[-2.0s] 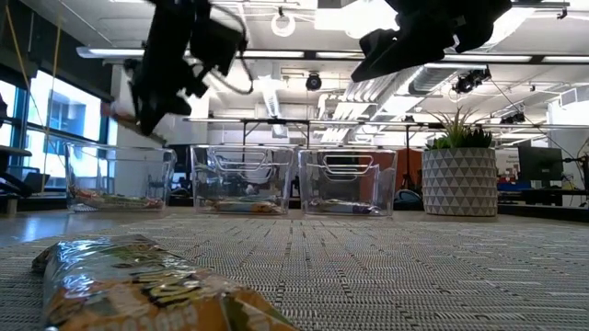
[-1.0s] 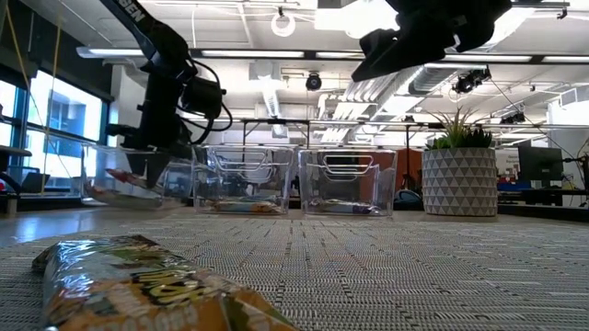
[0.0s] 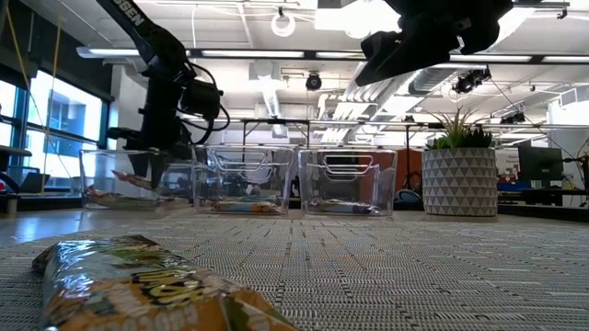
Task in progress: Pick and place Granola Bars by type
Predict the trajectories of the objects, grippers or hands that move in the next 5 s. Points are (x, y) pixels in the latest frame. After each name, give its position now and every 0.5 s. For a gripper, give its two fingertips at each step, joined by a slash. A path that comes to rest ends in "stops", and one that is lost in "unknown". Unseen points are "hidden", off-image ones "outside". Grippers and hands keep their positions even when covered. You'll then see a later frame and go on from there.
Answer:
red granola bar: (139, 182) (145, 193) (148, 193) stops
blue granola bar: hidden hidden hidden hidden hidden hidden hidden hidden (409, 64) (352, 130) (349, 185)
orange and green granola bar: (143, 288) (143, 288) (143, 288) (143, 288) (143, 288) (130, 288) (105, 289) stops
clear plastic bin: (135, 179) (140, 179) (144, 179) stops
robot's left gripper: (144, 183)/(153, 186) (153, 182)/(172, 187) (180, 117)/(195, 119) (250, 76)/(263, 71) (255, 87)/(272, 82) (255, 73)/(273, 65) (259, 72)/(278, 66) (259, 71)/(278, 66) (262, 76)/(281, 67) stops
robot's right gripper: (373, 76)/(358, 80) (373, 75)/(358, 80) (375, 74)/(359, 79) (490, 59)/(450, 78) outside outside outside outside (375, 60)/(375, 60) (336, 137)/(337, 137) (340, 185)/(342, 184)

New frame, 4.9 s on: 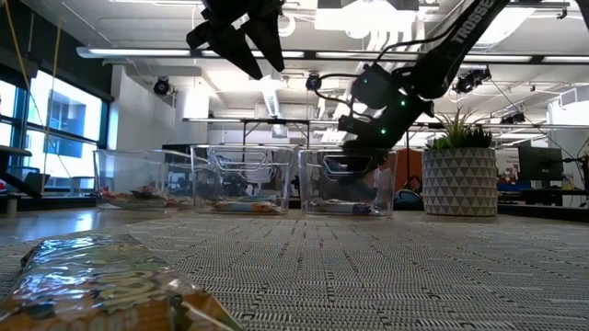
blue granola bar: (350, 182) (344, 199) stops
orange and green granola bar: hidden hidden hidden hidden hidden hidden hidden (405, 16) (325, 83) (290, 128) (271, 164)
orange and green granola bar: (105, 289) (105, 289) (105, 289) (105, 289) (102, 288) (89, 286) stops
robot's left gripper: (261, 78)/(280, 71) (262, 78)/(282, 70) (262, 78)/(281, 70) (265, 96)/(285, 90) (271, 97)/(292, 89) (270, 97)/(291, 90) (270, 97)/(291, 89) (268, 84)/(288, 76) (250, 13)/outside stops
robot's right gripper: (340, 184)/(341, 183) (330, 173)/(333, 170) (362, 68)/(356, 69) outside outside outside outside (479, 21)/(474, 20) (321, 82)/(322, 81) (286, 145)/(287, 144) (265, 156)/(266, 152)

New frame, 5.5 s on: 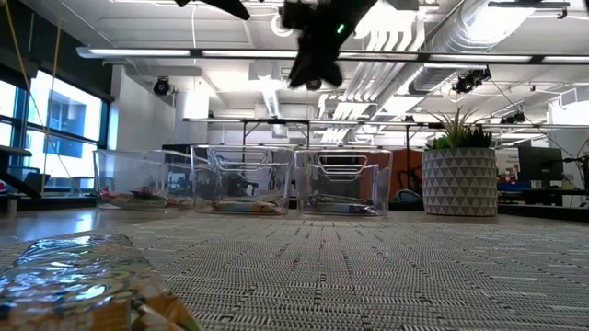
orange and green granola bar: (87, 288) (87, 288) (87, 288) (87, 288) (87, 288) (87, 288) (87, 288) (120, 269) (176, 238) (233, 207) (257, 148)
robot's left gripper: (249, 18)/(263, 2) (252, 13)/outside outside (296, 7)/outside (295, 56)/(304, 22) outside (136, 92)/(59, 8) (156, 245)/(31, 264) (143, 278)/outside (158, 259)/(107, 273) (266, 76)/(260, 83)
robot's right gripper: (291, 88)/(291, 81) outside outside outside (398, 1)/(385, 12) stops

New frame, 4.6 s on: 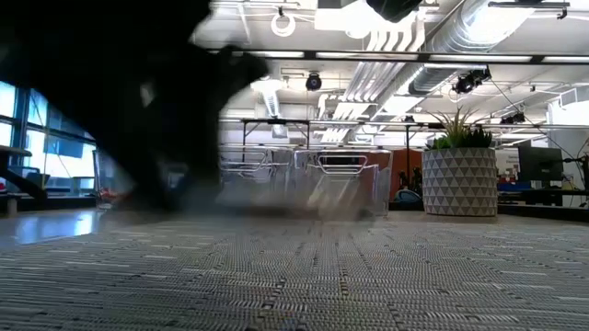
orange and green granola bar: (244, 200) (260, 134) (247, 152) (251, 183) (255, 194) stops
robot's left gripper: (198, 211)/(159, 221) (257, 89)/(254, 96) (236, 142)/(240, 146) (241, 176)/(247, 177) (243, 174)/(251, 177) (222, 76)/(229, 74) outside (154, 24)/(145, 8) (151, 55)/(140, 42) (152, 78)/(139, 68) (152, 81)/(138, 72)
robot's right gripper: (396, 3)/(385, 15) (396, 3)/(385, 15) (397, 4)/(386, 16) (397, 5)/(385, 16) (396, 5)/(385, 16) outside outside (490, 6)/(478, 16) (481, 38)/(470, 47) (475, 68)/(465, 74) (475, 77)/(465, 84)

